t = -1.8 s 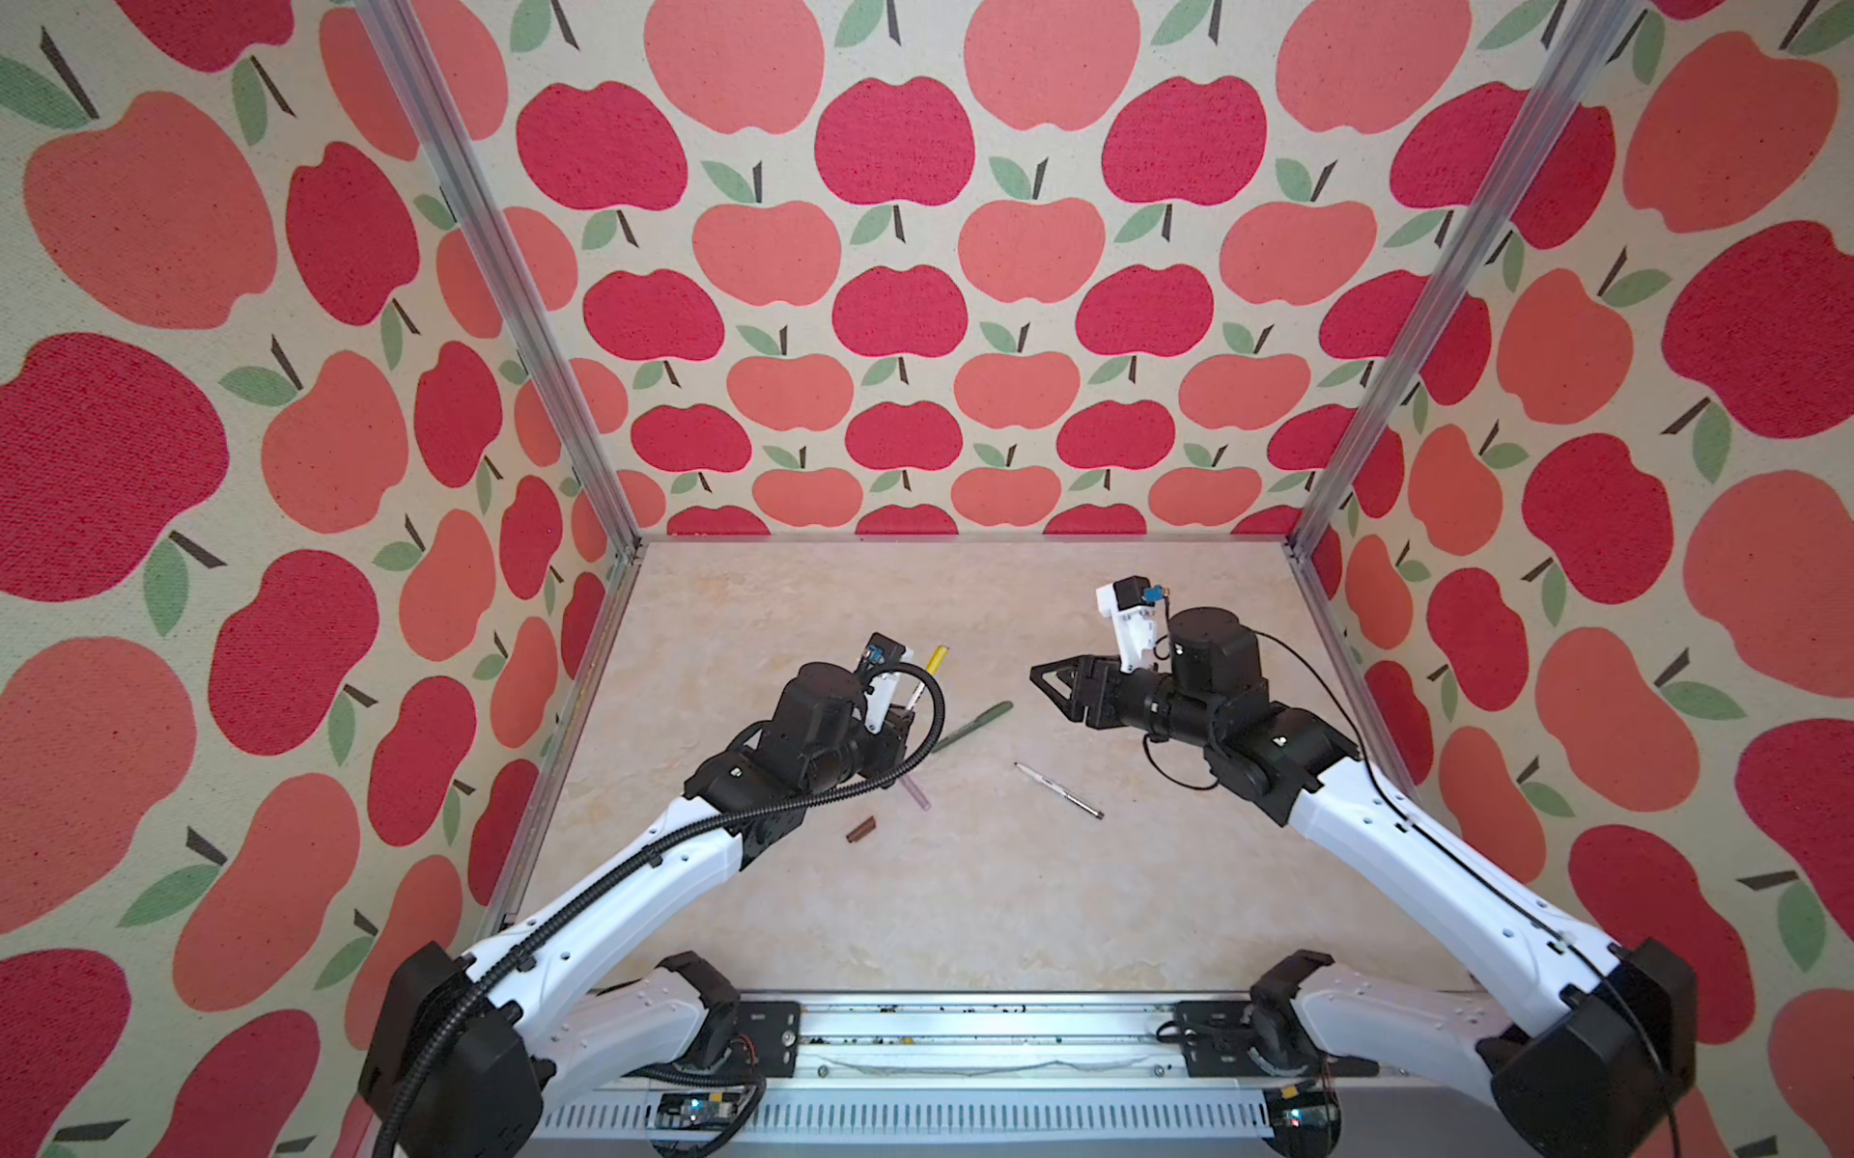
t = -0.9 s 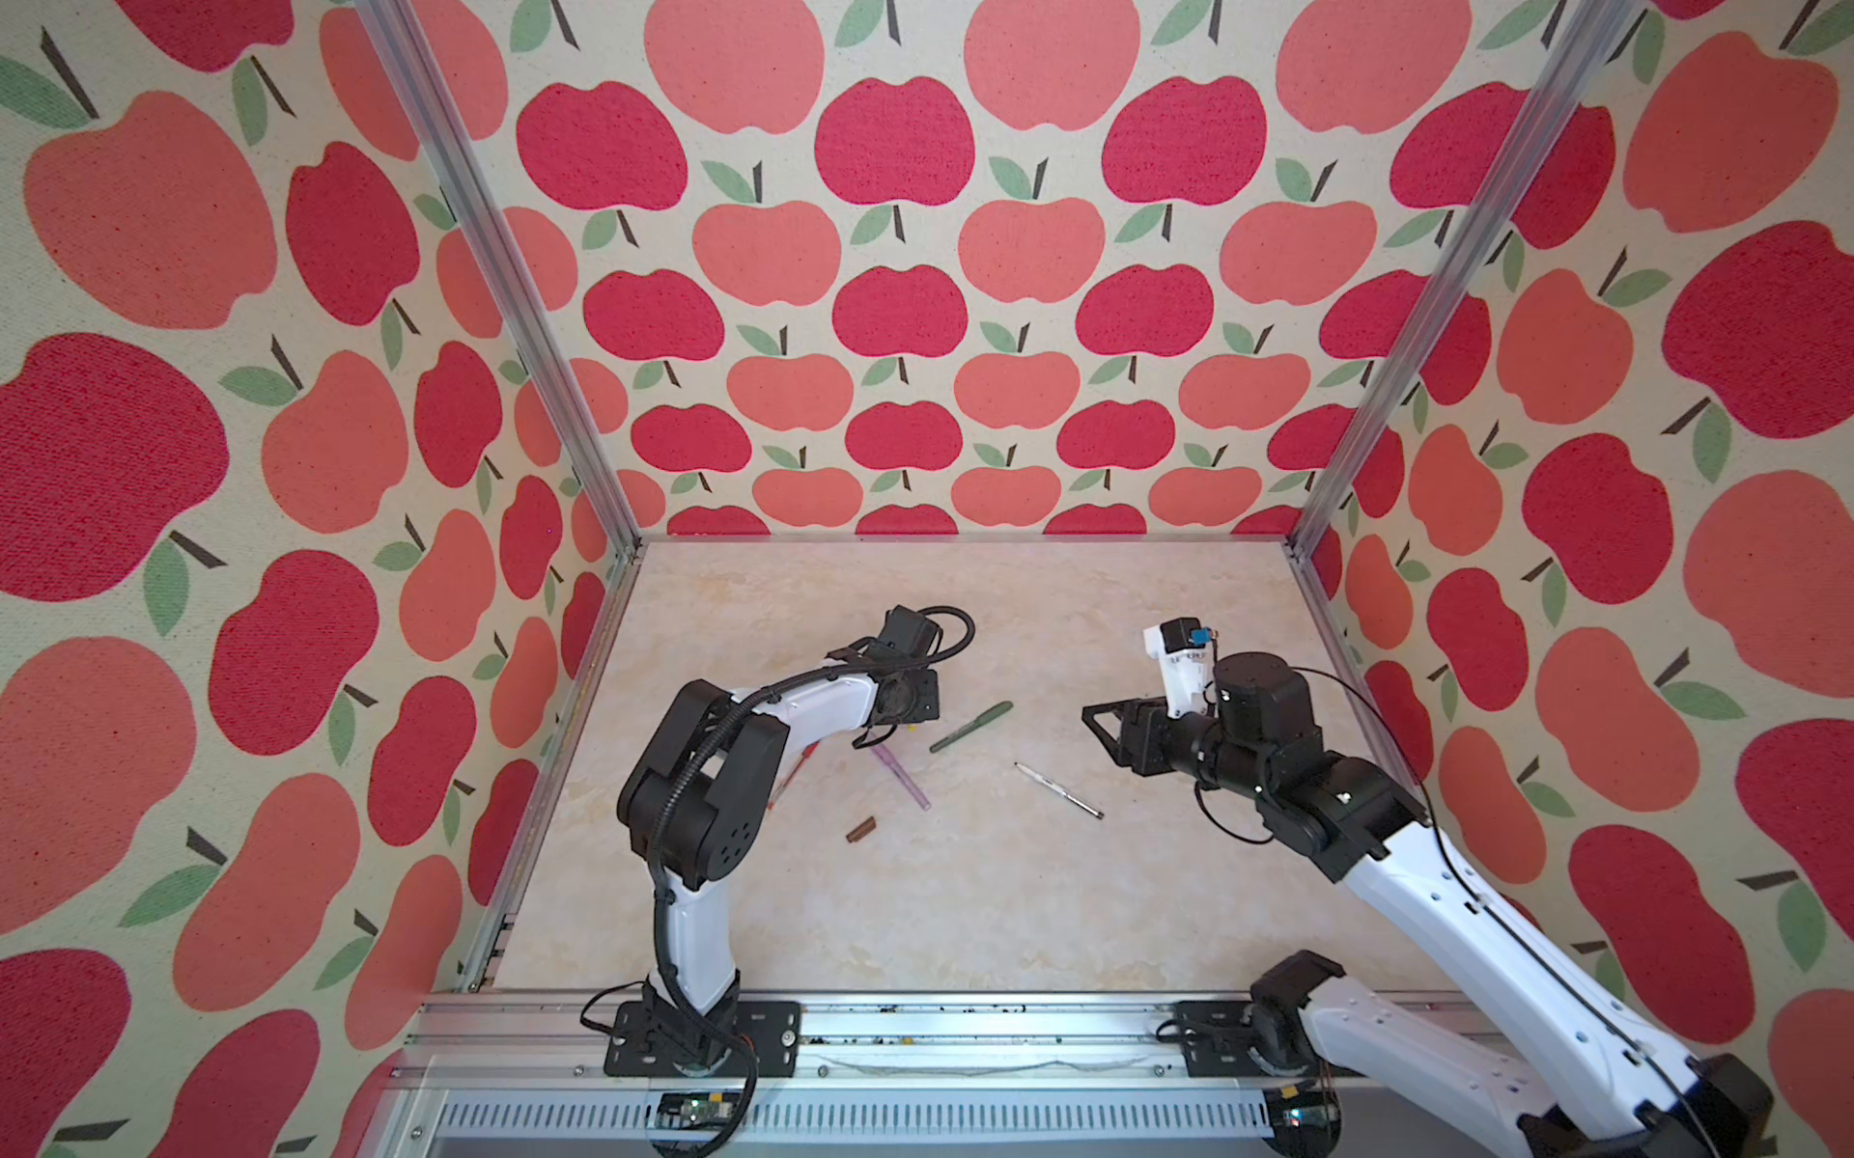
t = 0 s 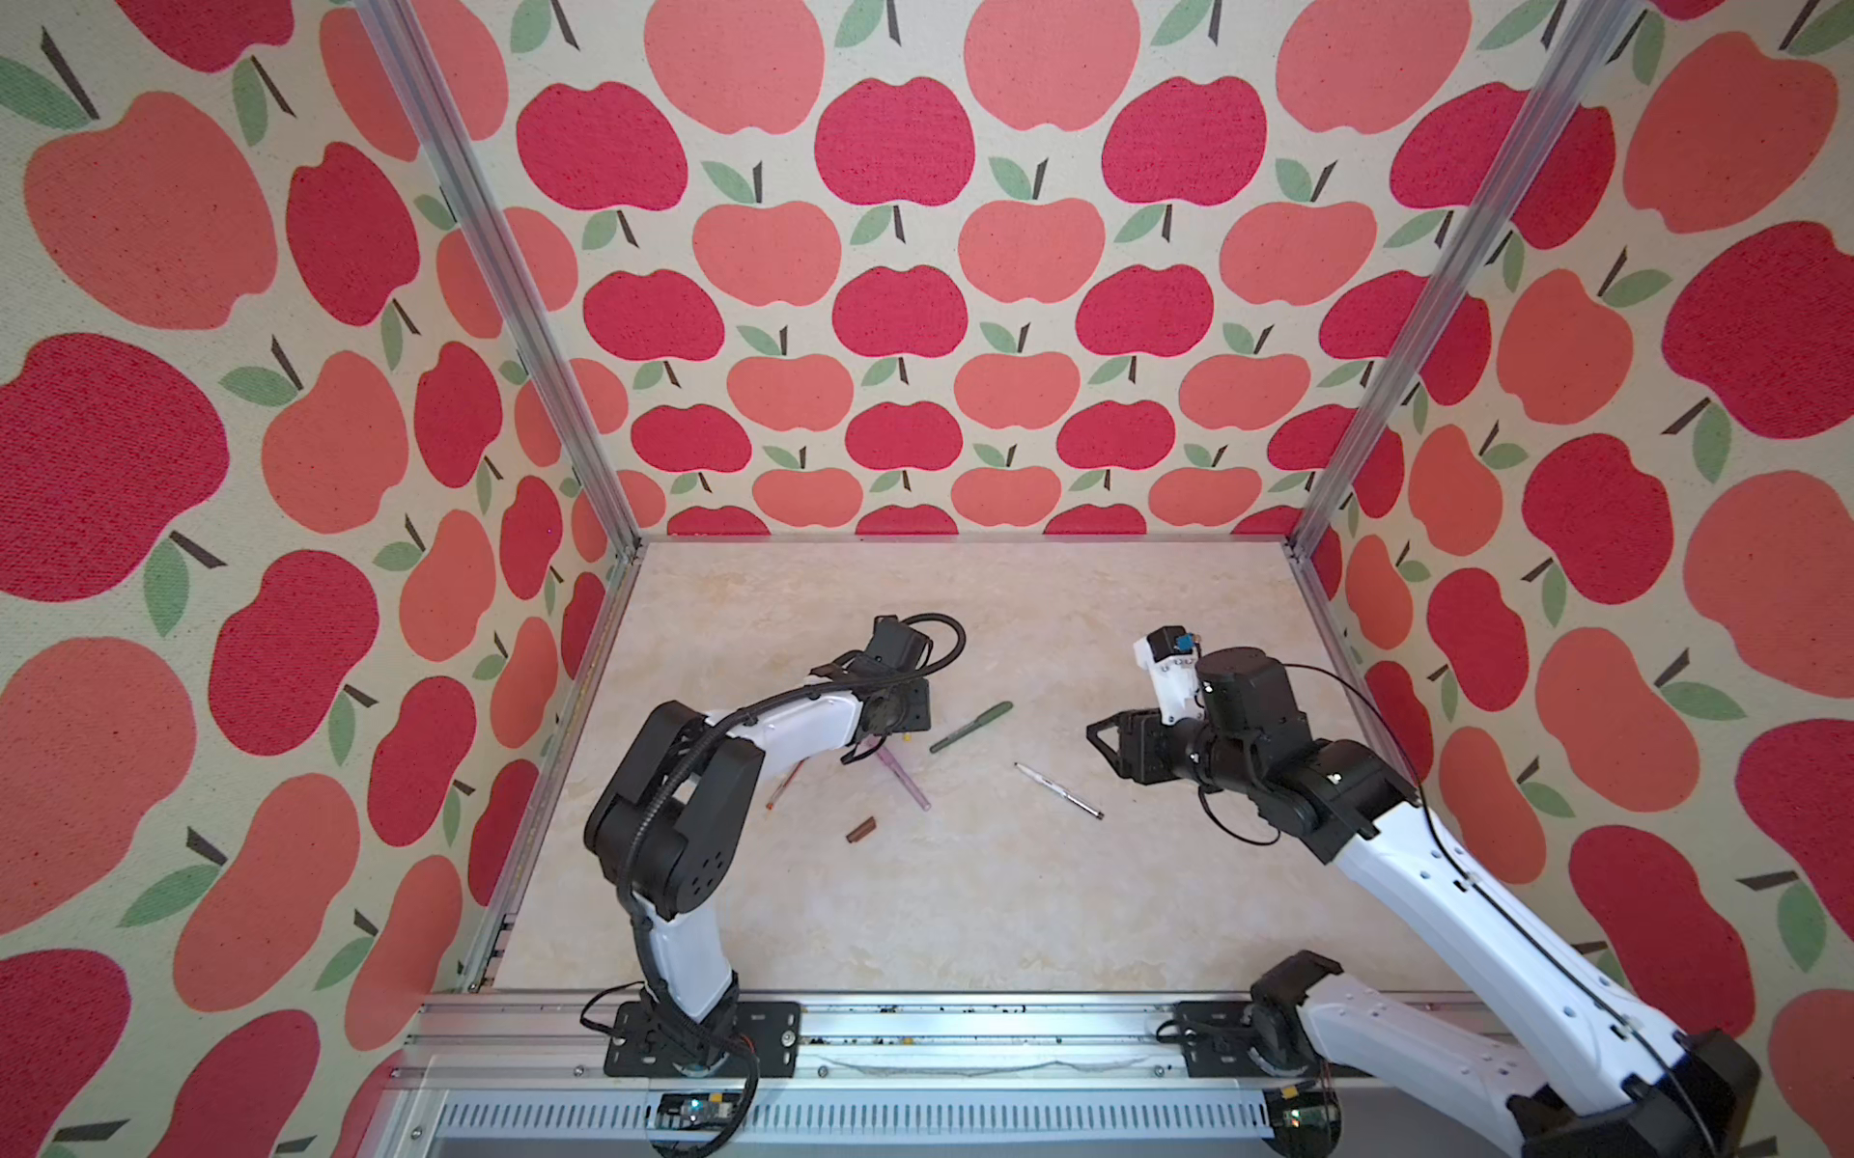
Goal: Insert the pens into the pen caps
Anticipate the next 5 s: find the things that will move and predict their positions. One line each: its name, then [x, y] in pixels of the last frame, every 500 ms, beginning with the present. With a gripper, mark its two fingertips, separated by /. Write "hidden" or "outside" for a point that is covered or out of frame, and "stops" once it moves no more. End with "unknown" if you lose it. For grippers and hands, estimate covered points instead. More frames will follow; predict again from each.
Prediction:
white pen with brown tip: [1057, 790] [1057, 790] [1057, 790] [1057, 790] [1059, 791] [1052, 772] [1023, 720] [991, 705] [978, 713] stops
left gripper: [921, 718]/[892, 715] [878, 701]/[878, 666] [872, 713]/[872, 679] [867, 725]/[867, 693] [863, 730]/[863, 698] [877, 738]/[878, 709] [911, 753]/[916, 731] [971, 781]/[954, 751] [990, 767]/[971, 739] [988, 752]/[976, 738] [980, 746]/[969, 736]
right gripper: [1086, 732]/[1098, 721] [1054, 782]/[1066, 758] [1051, 786]/[1065, 766] [1048, 791]/[1064, 774] [1047, 792]/[1063, 779] [1040, 764]/[1051, 758] [1011, 706]/[1020, 698] [984, 690]/[991, 681] [972, 701]/[978, 692] stops

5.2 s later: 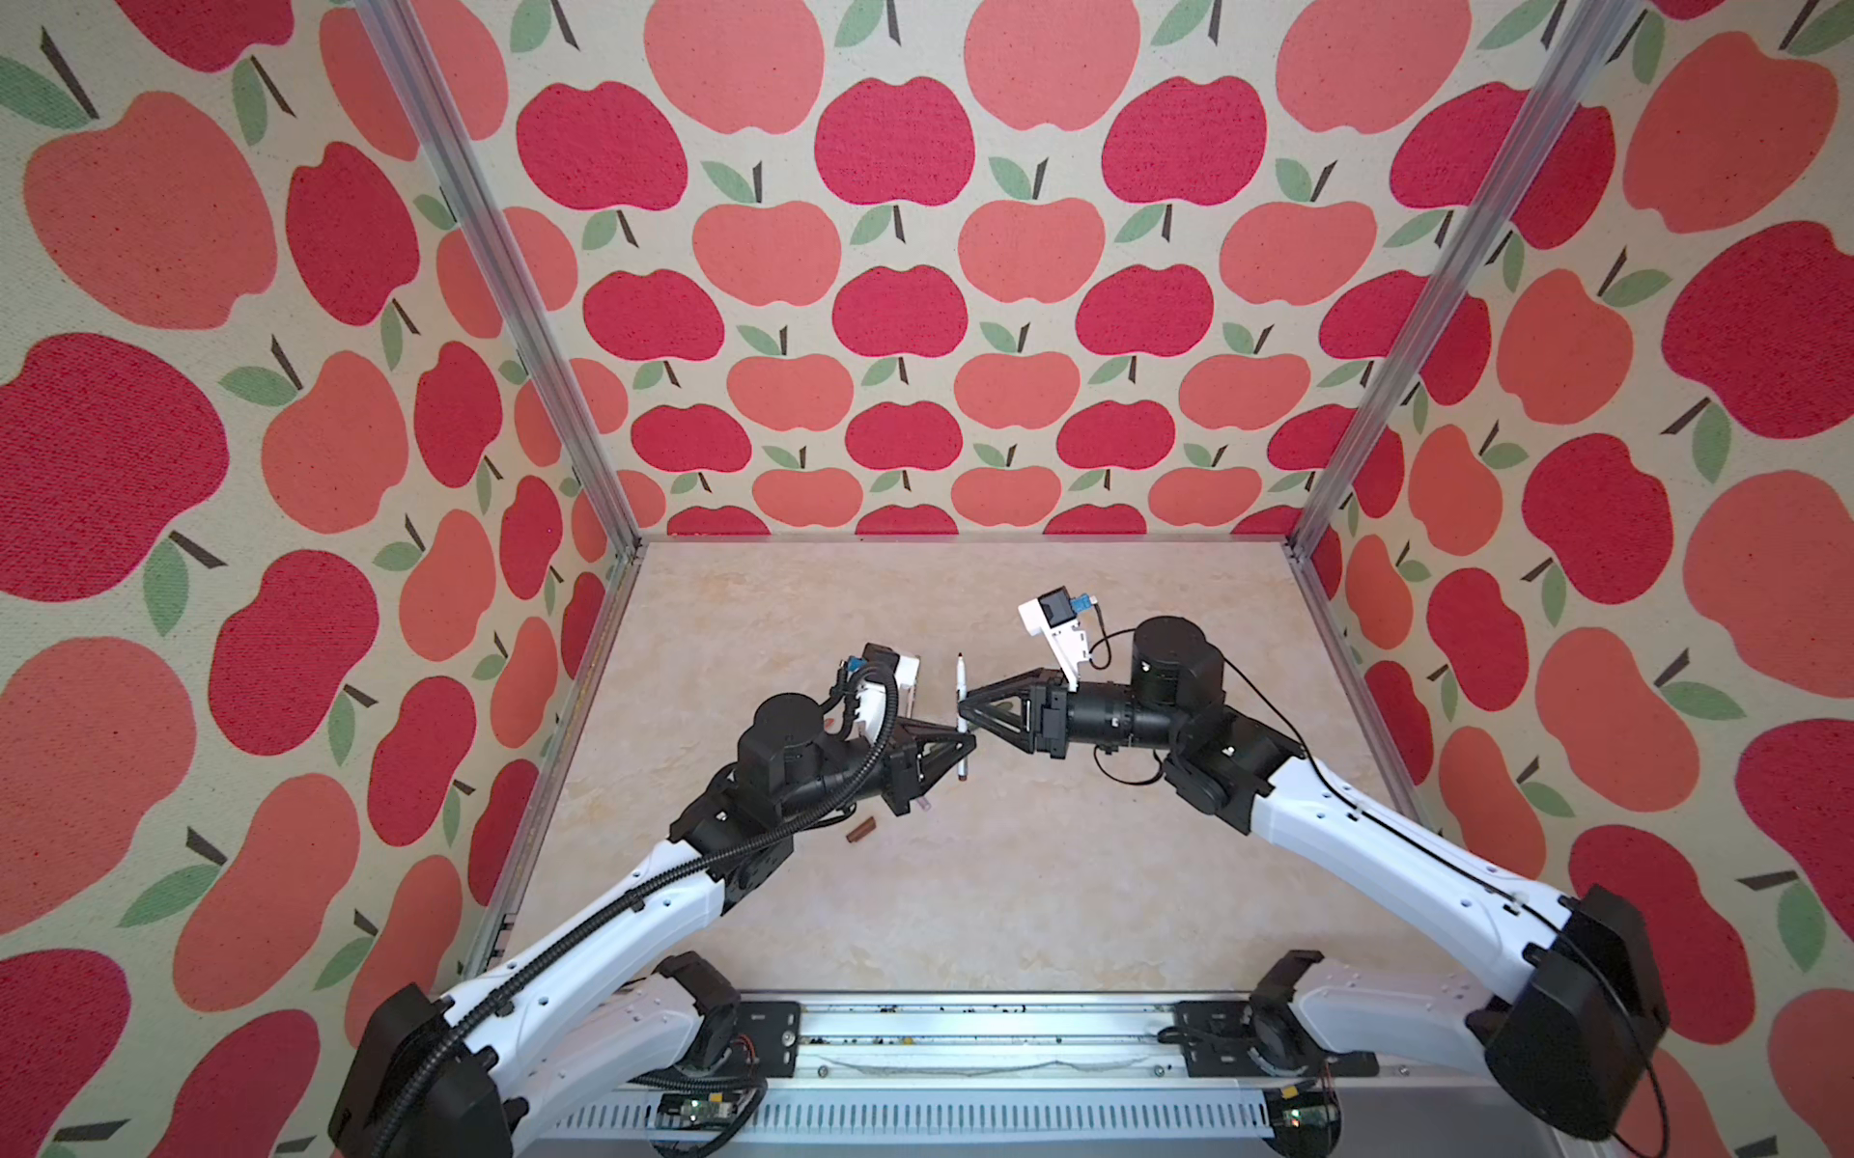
white pen with brown tip: [962, 718] [875, 721] [796, 748] [762, 763] [758, 772] [753, 782] [759, 786] [779, 777] [819, 756] [862, 751] [891, 756]
left gripper: [976, 744]/[965, 735] [891, 747]/[879, 742] [815, 774]/[804, 768] [783, 789]/[771, 784] [780, 798]/[766, 793] [776, 808]/[762, 802] [780, 810]/[766, 804] [800, 800]/[785, 794] [835, 781]/[823, 775] [876, 777]/[865, 770] [906, 783]/[894, 774]
right gripper: [959, 712]/[968, 695] [949, 734]/[960, 712] [913, 762]/[922, 741] [848, 797]/[862, 781] [841, 815]/[857, 805] [846, 831]/[863, 825] [851, 831]/[863, 825] [862, 820]/[874, 815] [920, 807]/[931, 801] [979, 805]/[991, 799] [1011, 809]/[1023, 804]

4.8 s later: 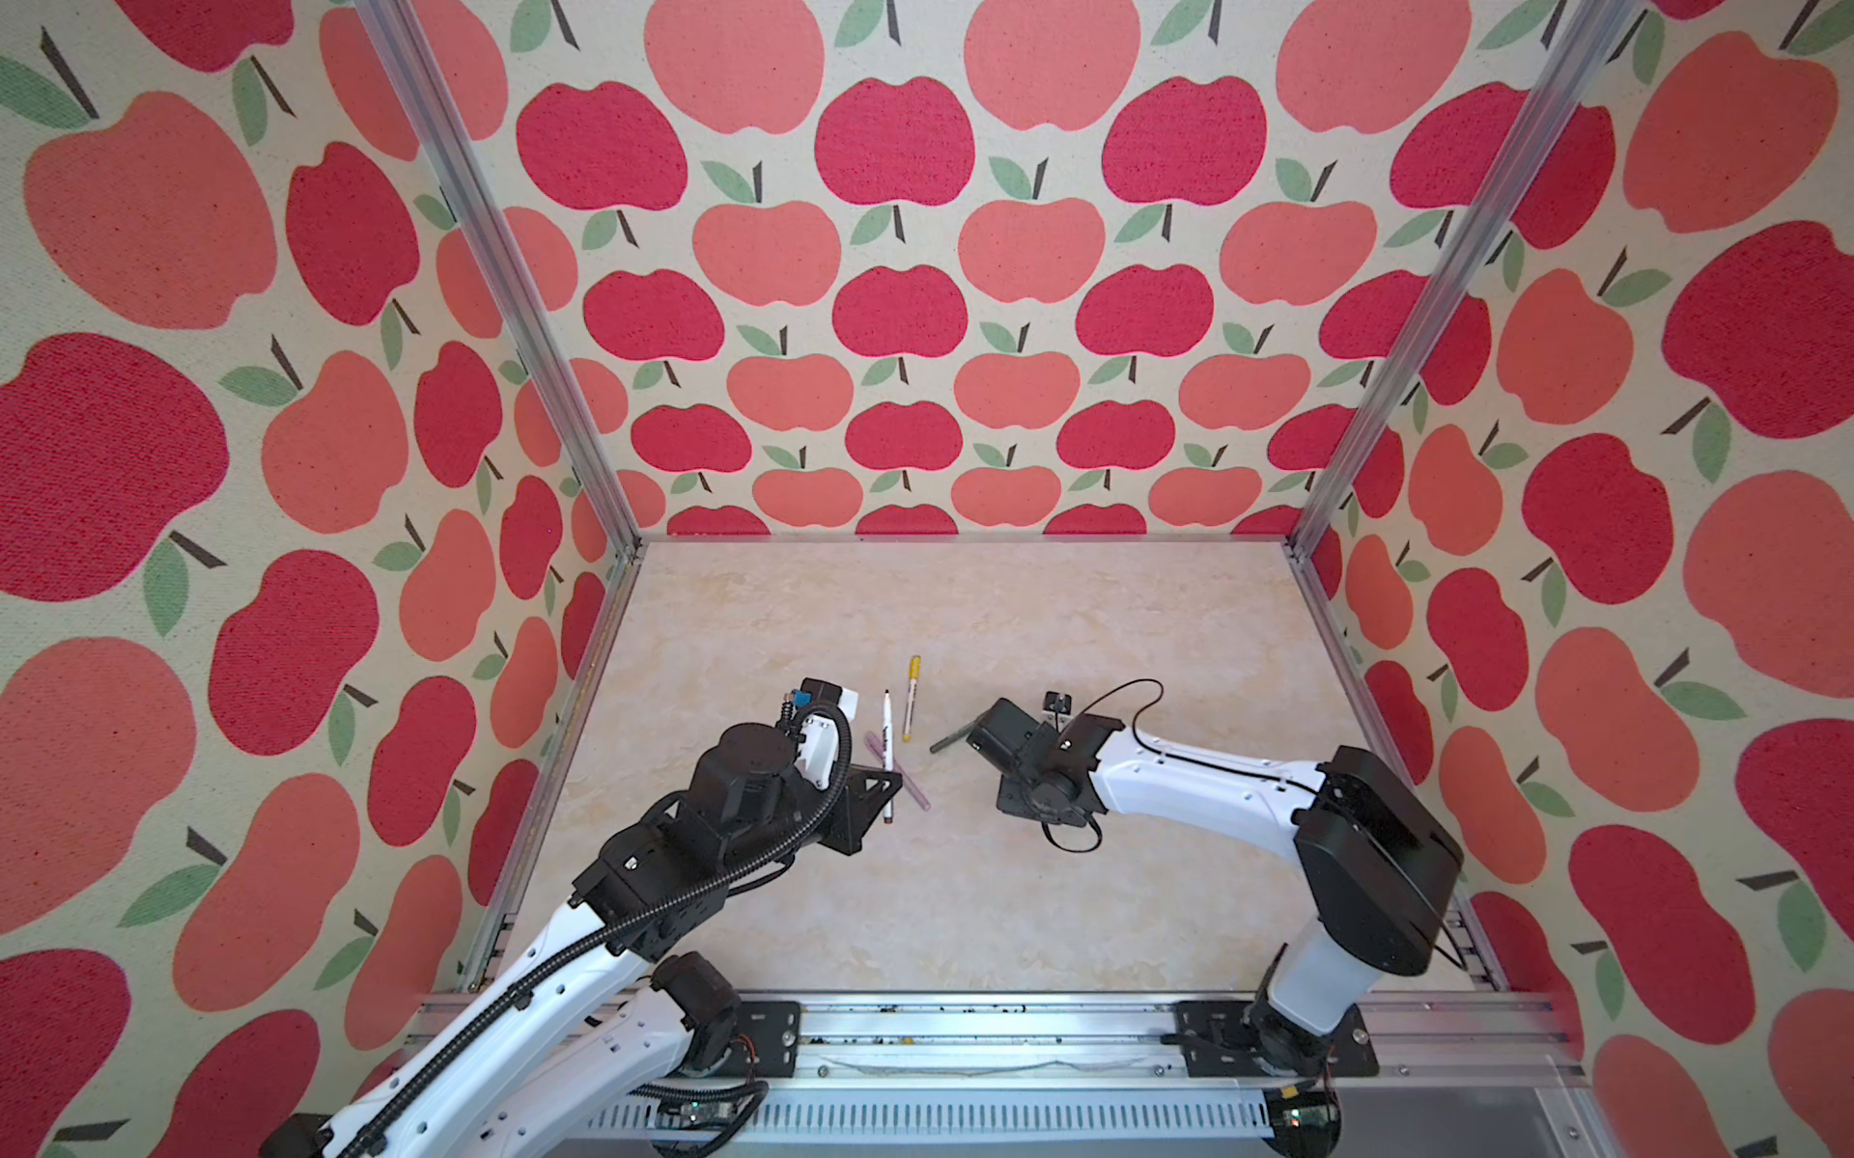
white pen with brown tip: [889, 756] [894, 758] [898, 758] [898, 758] [919, 765] [944, 773] [971, 781] stops
brown pen cap: hidden hidden [1031, 813] [1031, 813] [1033, 775] [1035, 730] [1023, 686] [999, 678] [991, 687] [983, 696] [979, 703]
left gripper: [904, 782]/[892, 773] [909, 784]/[897, 776] [912, 785]/[900, 776] [913, 785]/[901, 776] [932, 790]/[920, 782] [954, 797]/[942, 788] [980, 804]/[968, 796] stops
right gripper: [1008, 808]/[1020, 802] [1018, 813]/[1030, 807] [1025, 813]/[1036, 810] [1025, 813]/[1037, 811] [1027, 770]/[1038, 766] [1030, 720]/[1039, 715] [1017, 674]/[1026, 666] [993, 666]/[999, 658] [985, 674]/[991, 666] [977, 682]/[983, 673] [973, 690]/[979, 681]

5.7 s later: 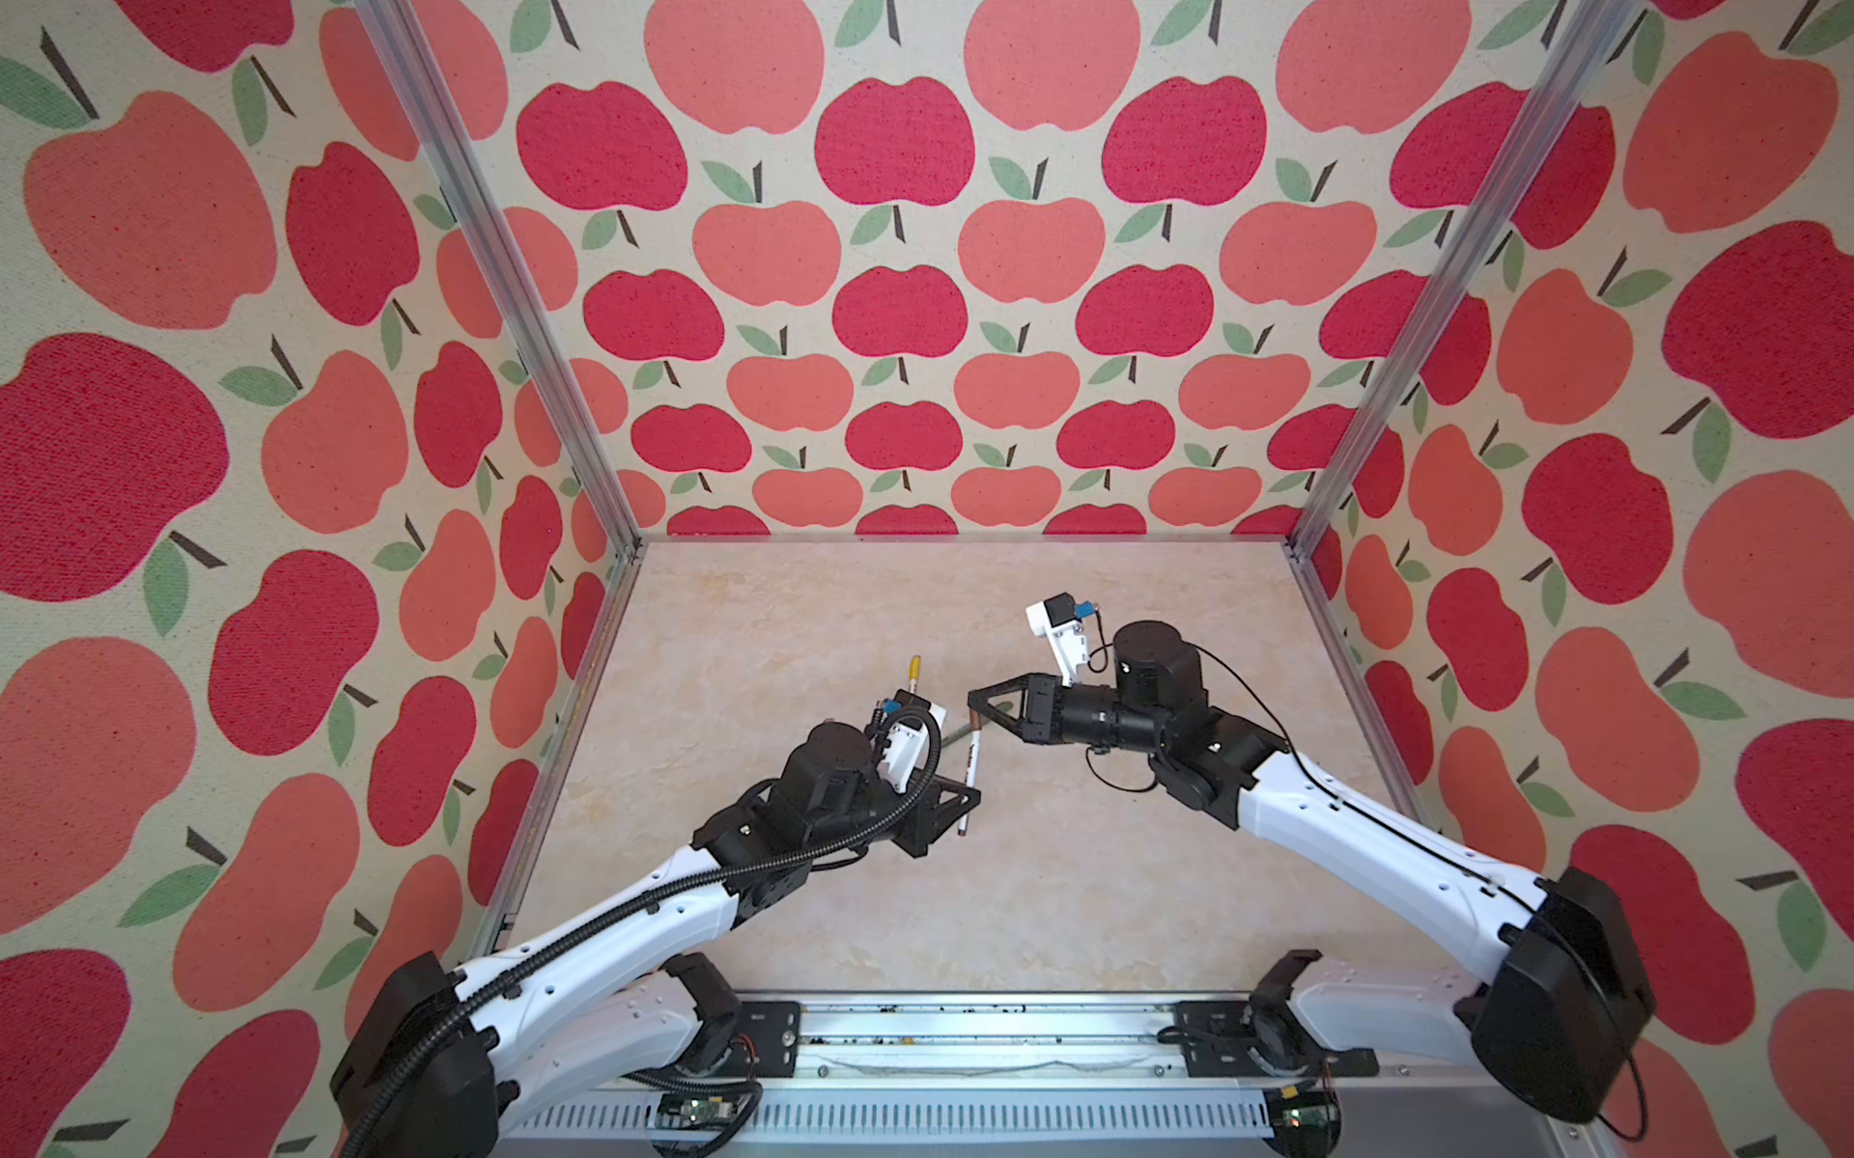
white pen with brown tip: [970, 776] [970, 776] [968, 776] [966, 776] [963, 777] [955, 777] [940, 774] [932, 767] [933, 759] stops
left gripper: [979, 799]/[968, 790] [979, 799]/[968, 790] [979, 799]/[968, 790] [976, 799]/[965, 790] [972, 799]/[960, 790] [964, 798]/[952, 789] [949, 794]/[936, 784] [940, 785]/[926, 775] [941, 774]/[927, 765] stops

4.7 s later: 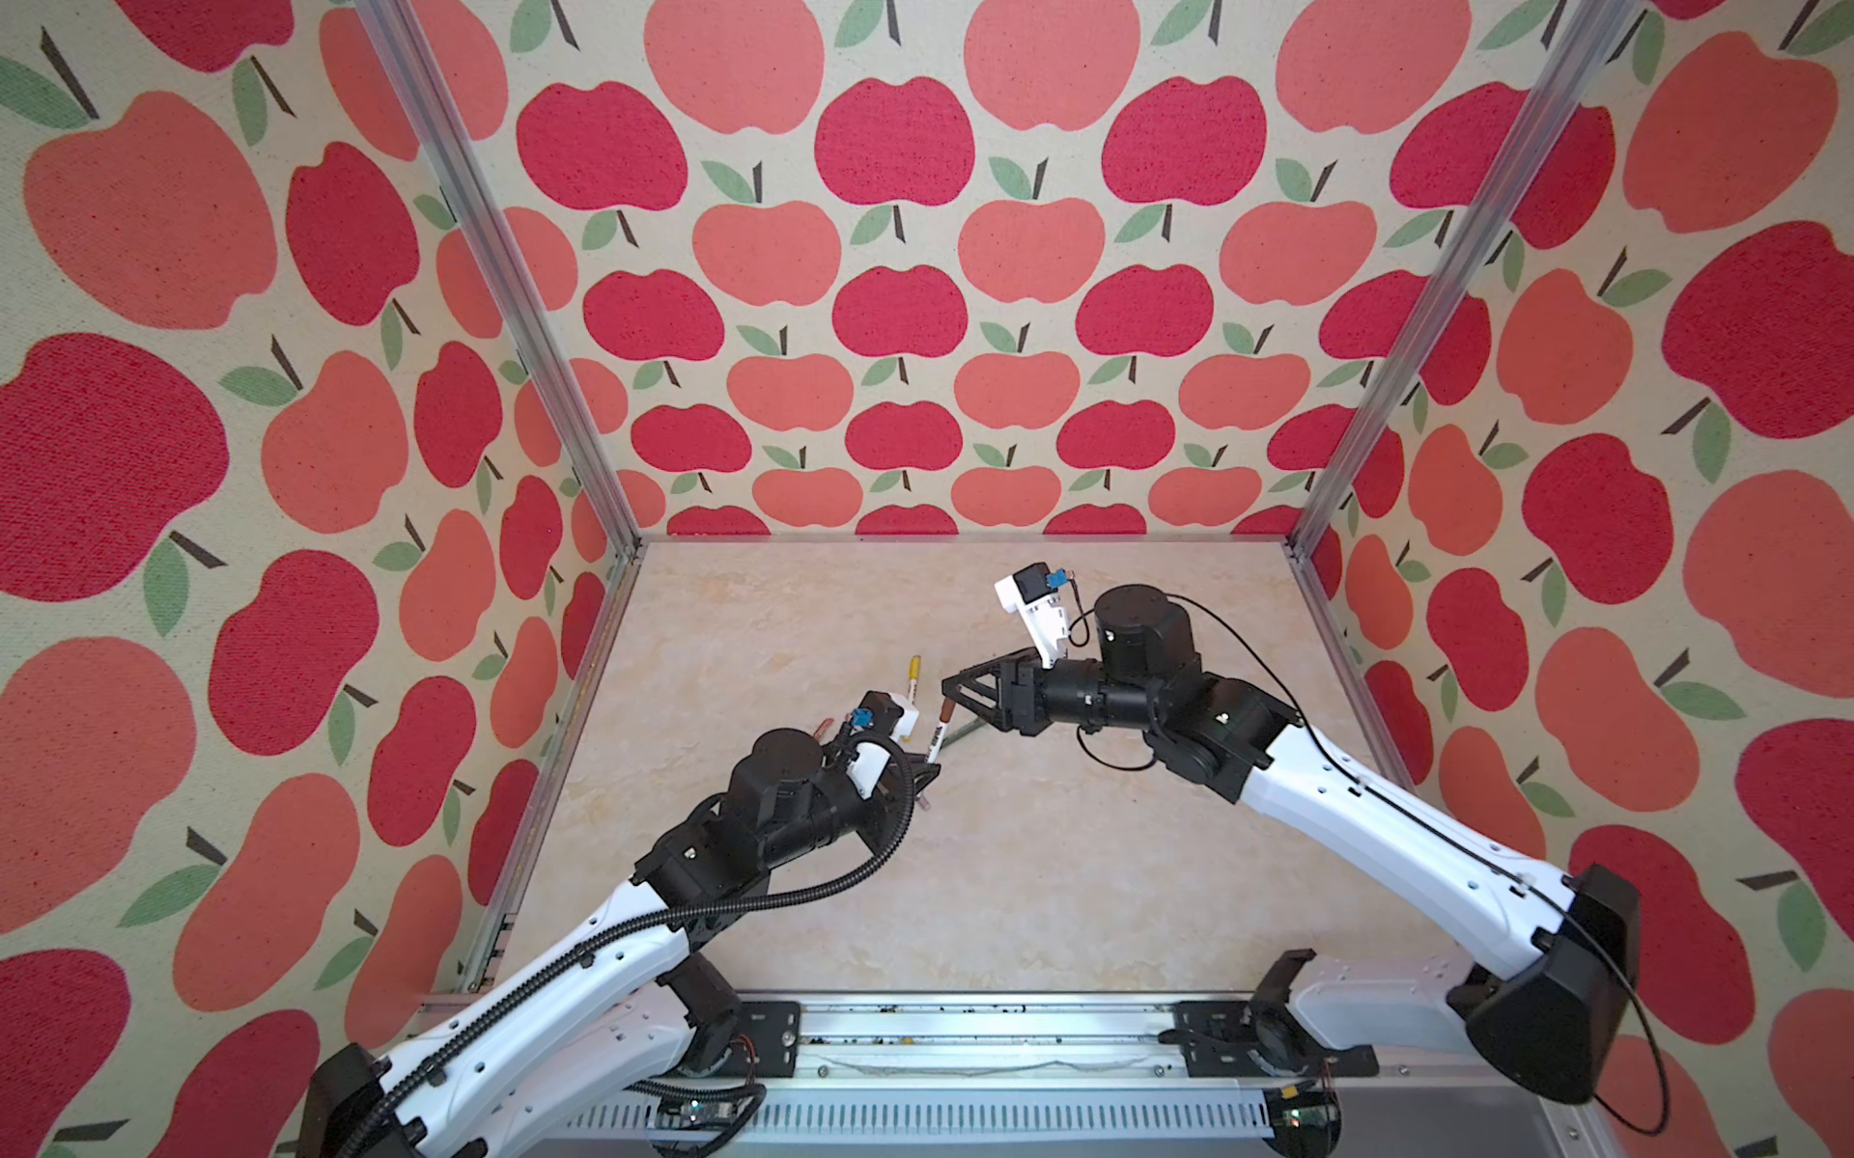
white pen with brown tip: [930, 756] [930, 741] [924, 735] [918, 731] [914, 725] [907, 718] [907, 712] [927, 706] [960, 721] [991, 781] [998, 809]
brown pen cap: [947, 703] [947, 689] [944, 683] [938, 683] [935, 680] [930, 677] [927, 669] [947, 657] [988, 679] [1036, 757] [1046, 804]
left gripper: [938, 770]/[924, 761] [936, 758]/[921, 750] [930, 753]/[916, 744] [920, 749]/[906, 740] [914, 743]/[899, 734] [907, 735]/[892, 727] [907, 730]/[892, 721] [930, 724]/[916, 715] [966, 739]/[950, 728] [990, 796]/[979, 782] [988, 819]/[986, 805]
right gripper: [941, 689]/[953, 677] [936, 698]/[947, 686] [933, 689]/[944, 680] [926, 691]/[938, 680] [923, 686]/[935, 677] [918, 683]/[930, 675] [918, 677]/[930, 669] [933, 669]/[947, 657] [1037, 673]/[1052, 657] [1099, 682]/[1111, 668] [1116, 701]/[1130, 689]

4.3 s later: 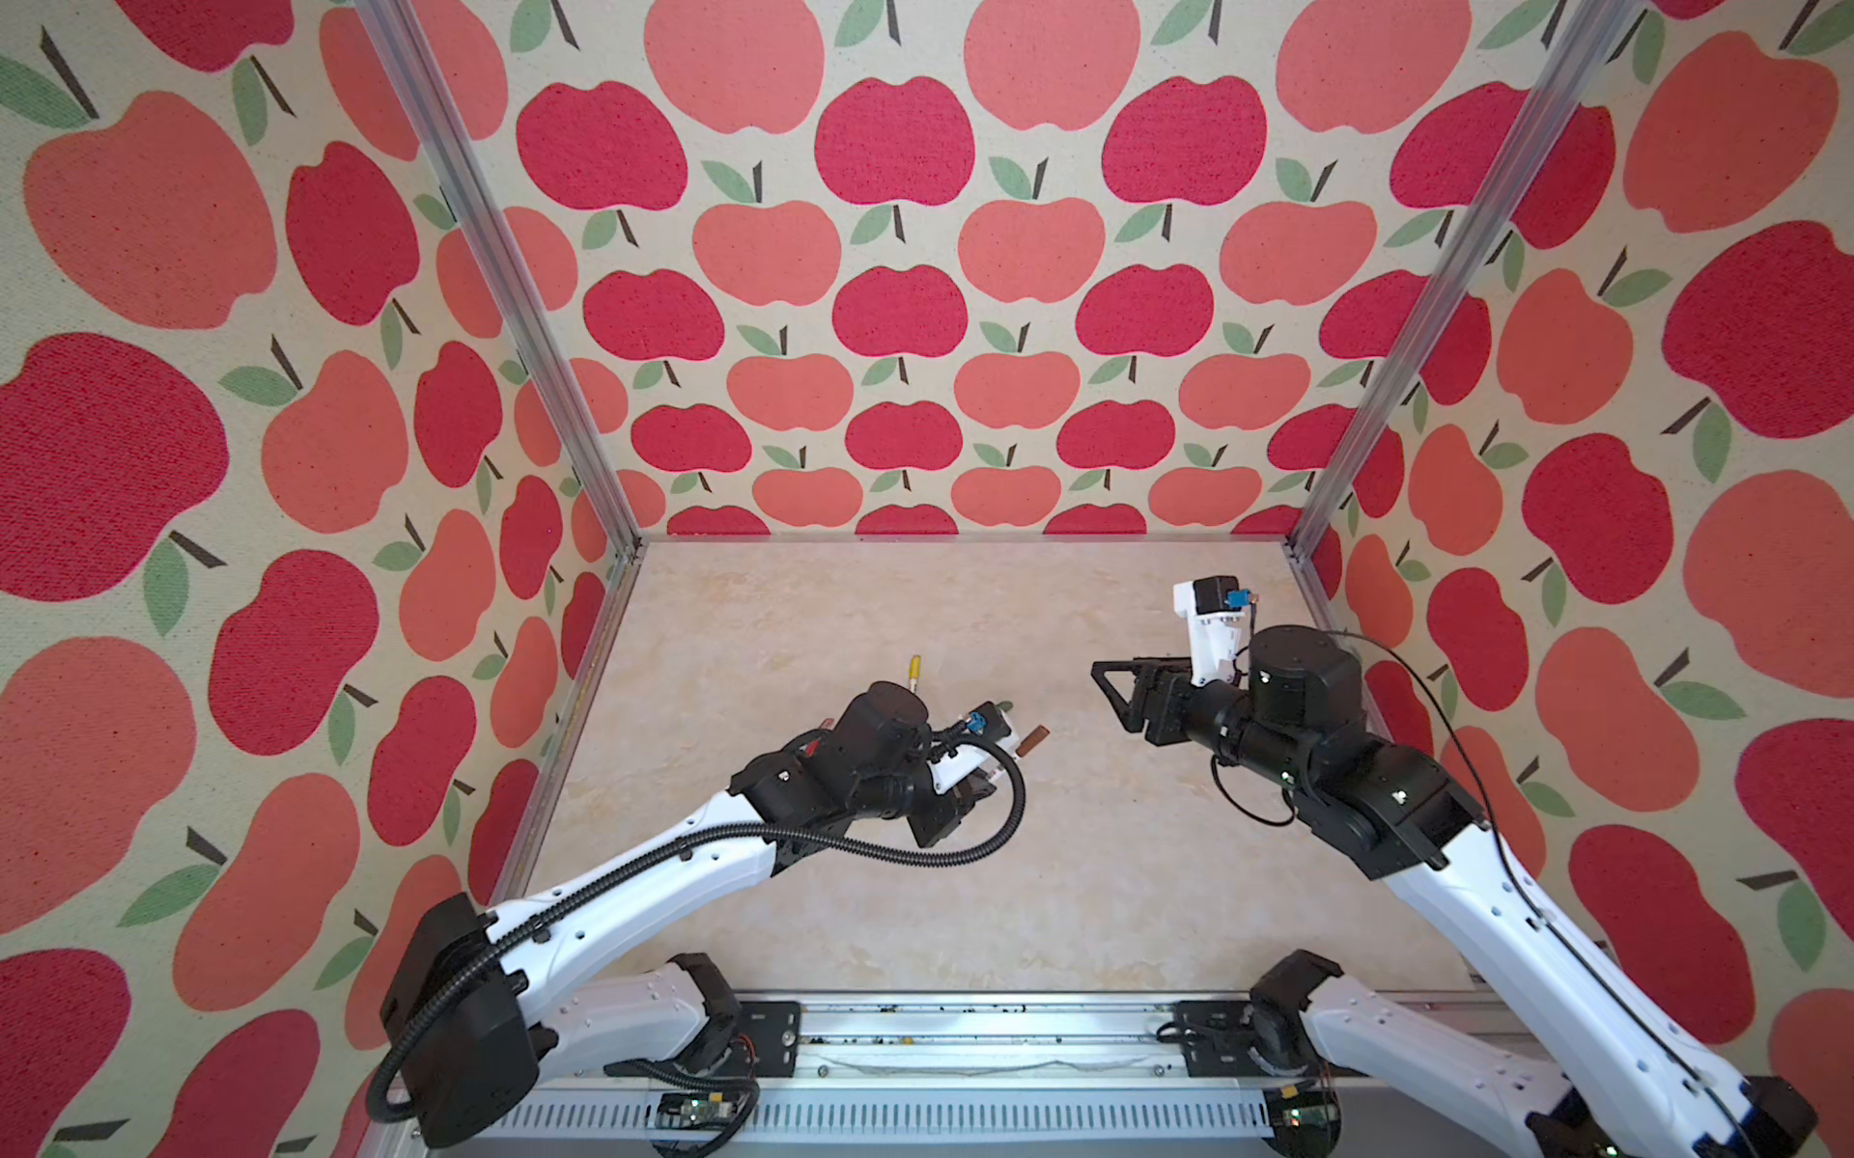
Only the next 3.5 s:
white pen with brown tip: [988, 770] [995, 798] [999, 816] stops
brown pen cap: [1031, 738] [1042, 785] [1049, 816] stops
left gripper: [991, 787]/[976, 773] [989, 810]/[983, 796] [994, 831]/[994, 805] [965, 715]/[942, 701] [816, 672]/[782, 672] [735, 685]/[698, 689] [750, 694]/[711, 697] [758, 688]/[720, 691]
right gripper: [1092, 675]/[1104, 660] [1110, 694]/[1123, 681] [1121, 706]/[1136, 695] [1136, 696]/[1150, 684] [1180, 706]/[1201, 701] [1202, 717]/[1231, 717] [1197, 690]/[1231, 692] [1189, 685]/[1224, 686]

